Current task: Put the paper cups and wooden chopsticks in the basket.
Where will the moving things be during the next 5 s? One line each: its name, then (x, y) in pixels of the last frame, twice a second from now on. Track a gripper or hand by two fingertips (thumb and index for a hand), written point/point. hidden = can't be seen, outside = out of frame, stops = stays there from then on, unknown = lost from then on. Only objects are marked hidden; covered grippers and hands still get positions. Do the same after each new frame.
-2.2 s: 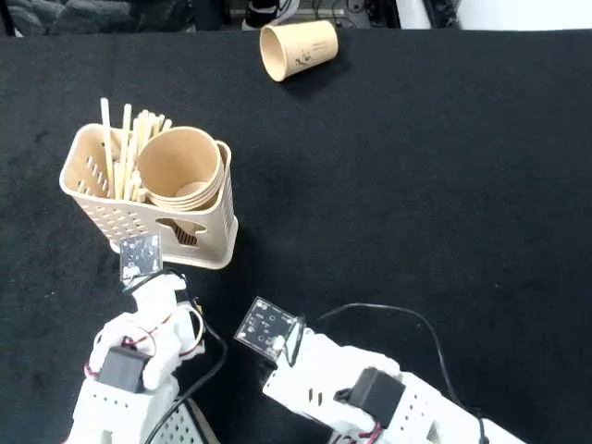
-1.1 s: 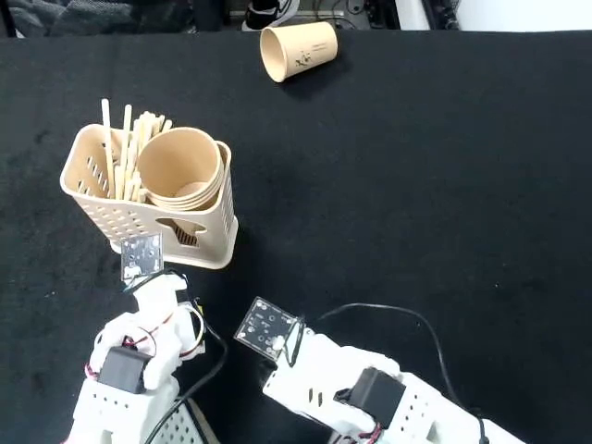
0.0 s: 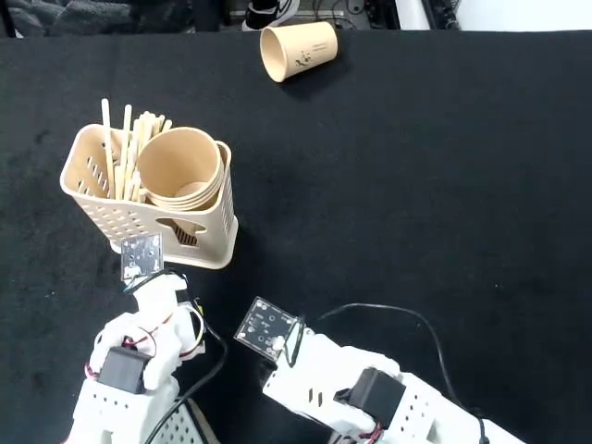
beige plastic basket: (153, 197) (153, 197) (153, 197) (153, 197) (153, 197) (151, 181) (144, 98) (178, 116) (197, 129) stops
large bundle of wooden chopsticks: (135, 162) (135, 162) (135, 162) (135, 162) (133, 164) (114, 164) (65, 134) (69, 298) (74, 309) stops
small bunch of wooden chopsticks: (131, 166) (131, 166) (131, 166) (131, 166) (130, 167) (117, 162) (81, 118) (156, 185) (160, 191) stops
brown paper cup: (297, 50) (297, 50) (296, 49) (298, 68) (312, 155) (317, 153) (317, 153) (317, 153) (325, 154) stops
brown paper cup: (184, 179) (184, 179) (184, 179) (184, 179) (184, 179) (182, 167) (180, 110) (208, 155) (245, 179) (309, 171) (399, 172)
brown paper cup: (182, 175) (182, 175) (182, 175) (182, 175) (182, 175) (180, 164) (179, 113) (209, 160) (248, 185) (316, 191) (405, 226)
brown paper cup: (181, 171) (181, 171) (181, 171) (181, 171) (181, 171) (179, 161) (179, 115) (210, 165) (250, 190) (319, 199) (416, 238)
brown paper cup: (179, 166) (179, 166) (179, 166) (179, 166) (179, 165) (178, 157) (178, 117) (212, 169) (252, 195) (323, 205) (424, 249)
hand on the left: outside outside outside outside (157, 215)/(169, 113) (125, 180)/(127, 141) (43, 130)/(33, 113) (9, 338)/(4, 319) (69, 310)/(62, 276) (118, 220)/(128, 201) (44, 298)/(56, 281)
hand on the right: outside outside (274, 118)/(272, 75) (273, 123)/(284, 80) (305, 197)/(302, 169) (210, 211)/(202, 154) (196, 134)/(202, 69) (228, 185)/(220, 96) (243, 194)/(229, 137) (343, 200)/(331, 147) (455, 265)/(439, 206)

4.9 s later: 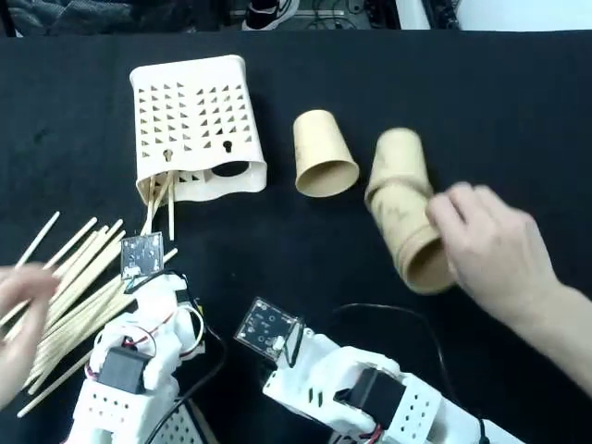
brown paper cup: (409, 228) (387, 217) (366, 206) (349, 197) stops
brown paper cup: (413, 238) (428, 239) (442, 241) (457, 241) (478, 234) (499, 227) (519, 238) (529, 249) stops
brown paper cup: (418, 246) (448, 260) (477, 274) (496, 284) (474, 274) (452, 265) (443, 261) stops
left gripper: (189, 307)/(199, 307) (189, 307)/(199, 307) (189, 307)/(199, 307) (189, 307)/(199, 307) (189, 307)/(199, 307) (189, 307)/(199, 307) (189, 307)/(199, 307) (189, 307)/(199, 307) (179, 282)/(202, 282) (147, 233)/(184, 232) (104, 179)/(153, 177)
hand on the right: (448, 259)/(433, 203) (485, 287)/(464, 215) (523, 315)/(494, 227) (553, 338)/(519, 237) outside outside outside outside outside outside outside

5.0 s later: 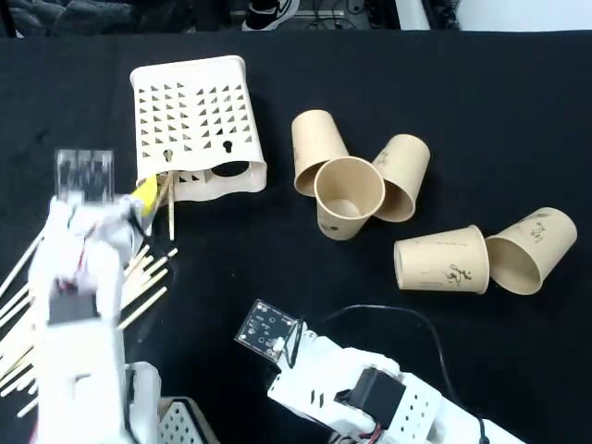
beige plastic basket: (197, 129) (197, 129) (198, 129) (203, 130) (213, 151) (204, 133) (196, 115) (192, 107) stops
small bunch of wooden chopsticks: (160, 191) (163, 191) (165, 191) (169, 191) (200, 202) (189, 148) (178, 95) (154, 74) (143, 79) stops
left gripper: (104, 179)/(153, 177) (122, 174)/(160, 175) (138, 171)/(165, 173) (147, 172)/(159, 173) (145, 154)/(155, 155) (141, 125)/(160, 120) (137, 97)/(165, 85) (128, 92)/(160, 60) (94, 162)/(121, 141) (92, 232)/(113, 221) (123, 278)/(138, 274)
right gripper: (269, 378)/(276, 369) (269, 378)/(276, 369) (269, 378)/(276, 369) (269, 378)/(276, 369) (269, 378)/(276, 369) (269, 378)/(276, 369) (269, 378)/(276, 369) (269, 378)/(276, 369) (269, 378)/(276, 369) (285, 336)/(298, 319) (312, 267)/(336, 234)

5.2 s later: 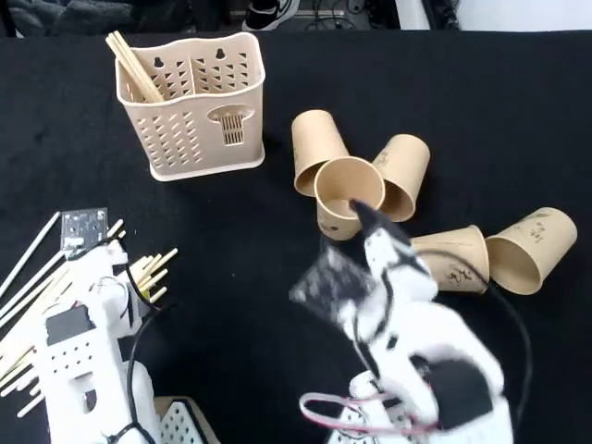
brown paper cup: (349, 197) (349, 197) (349, 197) (349, 197) (349, 197) (349, 195) (344, 120) (265, 32) (252, 33) (224, 68) (223, 69)
right gripper: (323, 239)/(352, 201) (324, 207)/(342, 170) (332, 195)/(349, 164) (344, 187)/(364, 158) (343, 199)/(362, 171) (337, 208)/(347, 196) (333, 148)/(340, 139) (262, 74)/(269, 65) (248, 68)/(255, 59) (237, 91)/(249, 70) (246, 91)/(259, 68)

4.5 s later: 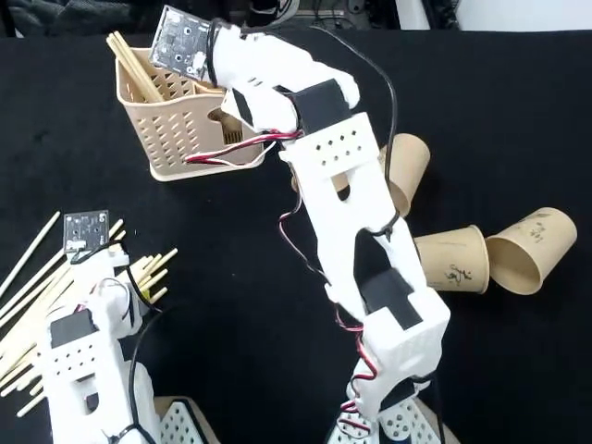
brown paper cup: (320, 154) (320, 154) (320, 154) (311, 131) (312, 124) (321, 123) (320, 128) (311, 138) (304, 142) (299, 119) (263, 88)
right gripper: (237, 91)/(249, 70) (246, 91)/(259, 68) (320, 172)/(342, 144) (316, 164)/(337, 139) (316, 163)/(338, 141) (324, 162)/(346, 139) (326, 160)/(346, 139) (323, 157)/(341, 142) (321, 149)/(336, 138) (324, 115)/(335, 107) (288, 72)/(298, 65)

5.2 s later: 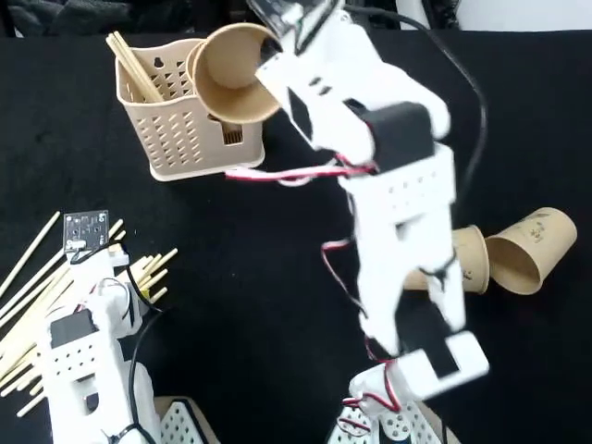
brown paper cup: (240, 73) (227, 58) (219, 55) (211, 54) (212, 57) (216, 60) (220, 64) stops
right gripper: (264, 53)/(274, 45) (248, 39)/(258, 32) (241, 39)/(252, 30) (237, 43)/(251, 30) (229, 45)/(244, 30) (220, 47)/(237, 30) (211, 48)/(229, 30) (270, 95)/(288, 74) (346, 153)/(363, 129) (367, 177)/(387, 155) (375, 193)/(397, 174)

